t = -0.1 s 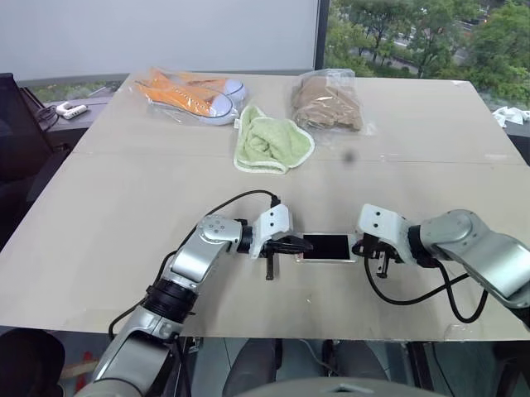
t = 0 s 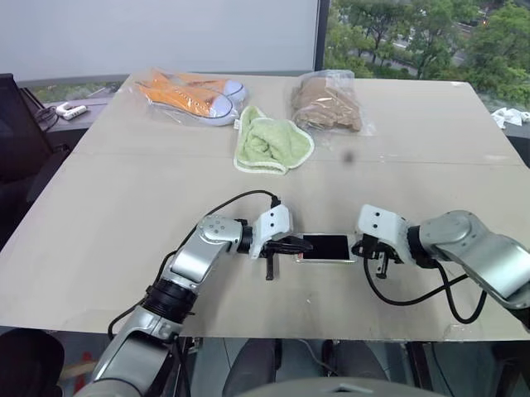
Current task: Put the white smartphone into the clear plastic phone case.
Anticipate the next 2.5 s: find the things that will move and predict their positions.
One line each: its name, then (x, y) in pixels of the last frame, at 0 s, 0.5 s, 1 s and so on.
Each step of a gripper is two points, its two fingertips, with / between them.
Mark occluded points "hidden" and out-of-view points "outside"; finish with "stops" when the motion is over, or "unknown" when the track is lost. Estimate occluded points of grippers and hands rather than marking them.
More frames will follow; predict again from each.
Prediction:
left gripper: (313, 246)/(311, 249) (310, 248)/(308, 251) (306, 250)/(305, 253) (297, 245)/(296, 249) (283, 235)/(284, 243) (250, 240)/(256, 260)
right gripper: (353, 247)/(352, 251) (353, 253)/(352, 256) (354, 258)/(353, 261) (351, 252)/(349, 259) (350, 241)/(346, 256) (370, 234)/(359, 261)

